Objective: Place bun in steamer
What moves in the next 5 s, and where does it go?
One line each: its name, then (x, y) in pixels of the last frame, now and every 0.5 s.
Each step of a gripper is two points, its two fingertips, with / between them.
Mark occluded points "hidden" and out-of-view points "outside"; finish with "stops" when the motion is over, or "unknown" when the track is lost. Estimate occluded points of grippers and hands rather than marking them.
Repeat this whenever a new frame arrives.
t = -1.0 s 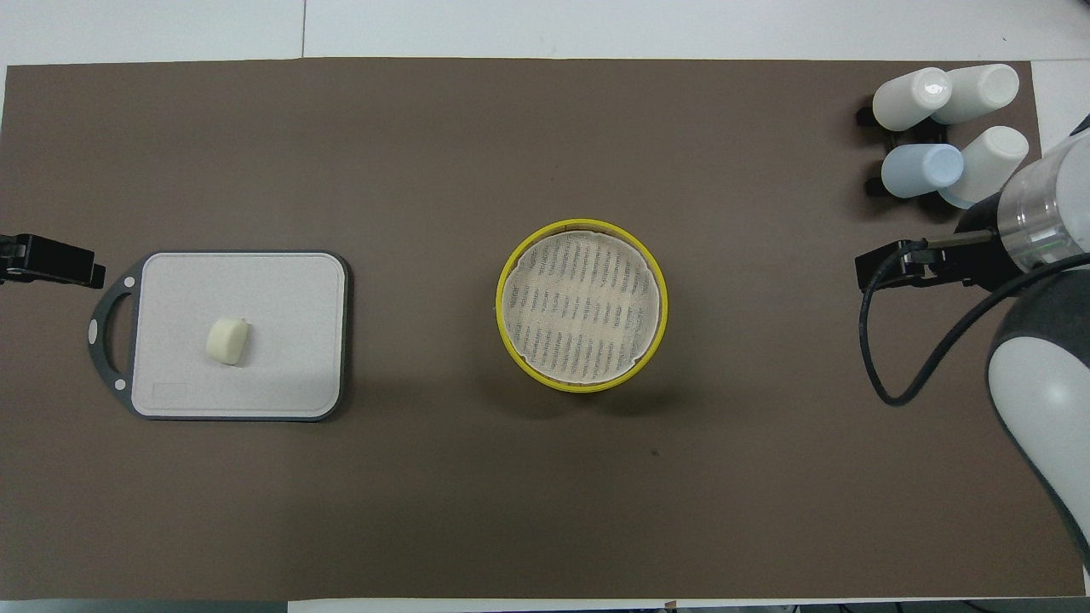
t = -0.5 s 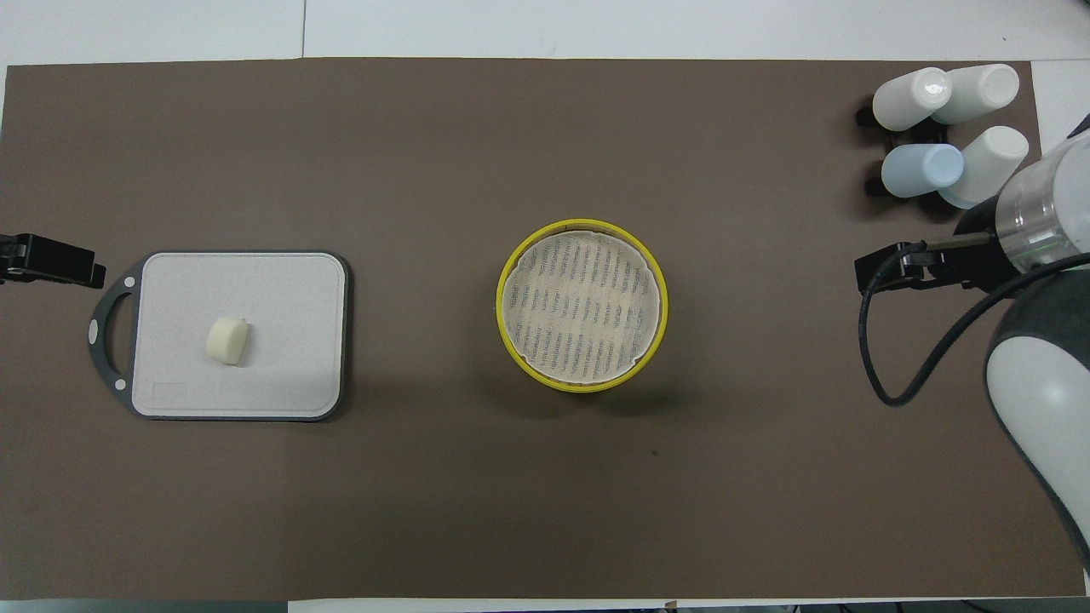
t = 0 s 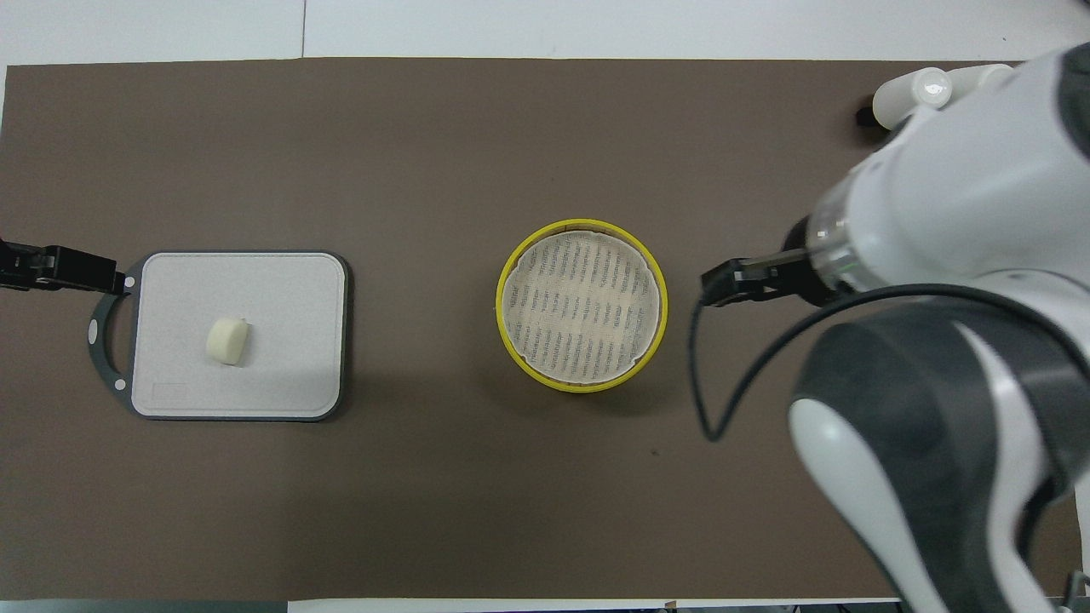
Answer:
small white bun: (227, 341) (227, 341) (227, 341) (222, 334) (257, 267) hidden hidden (552, 318) (552, 318) hidden hidden
yellow-rimmed woven steamer lid: (582, 305) (582, 305) (582, 305) (594, 306) hidden (909, 230) (904, 235) (889, 230) (701, 287) (589, 296) (581, 301)
robot's left gripper: (123, 288)/(36, 286) (228, 347)/(166, 333) (253, 349)/(203, 337) (233, 342)/(211, 336) (241, 267)/(213, 269) (512, 269)/(482, 277) (567, 314)/(540, 320) (560, 300)/(500, 318) (318, 274)/(243, 307) (141, 304)/(53, 320) (122, 312)/(28, 320)
robot's right gripper: (752, 285)/(665, 294) (525, 301)/(455, 303) (532, 313)/(482, 317) (513, 313)/(507, 314) (706, 264)/(699, 266) (841, 265)/(834, 268) (829, 276)/(822, 279) (816, 268)/(809, 271) (559, 297)/(552, 298) (510, 306)/(504, 306) (498, 314)/(492, 314)

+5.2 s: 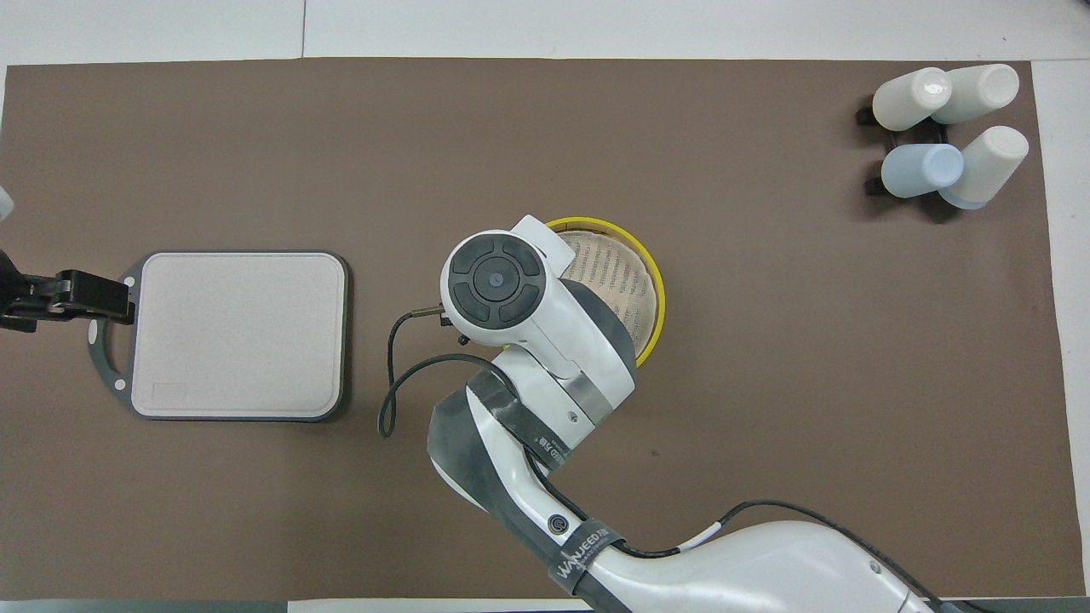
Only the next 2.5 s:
robot's right gripper: (501, 313)/(495, 313) (526, 304)/(485, 307) (681, 238)/(603, 234) (931, 285)/(837, 290) (942, 277)/(850, 284) (965, 272)/(870, 276)

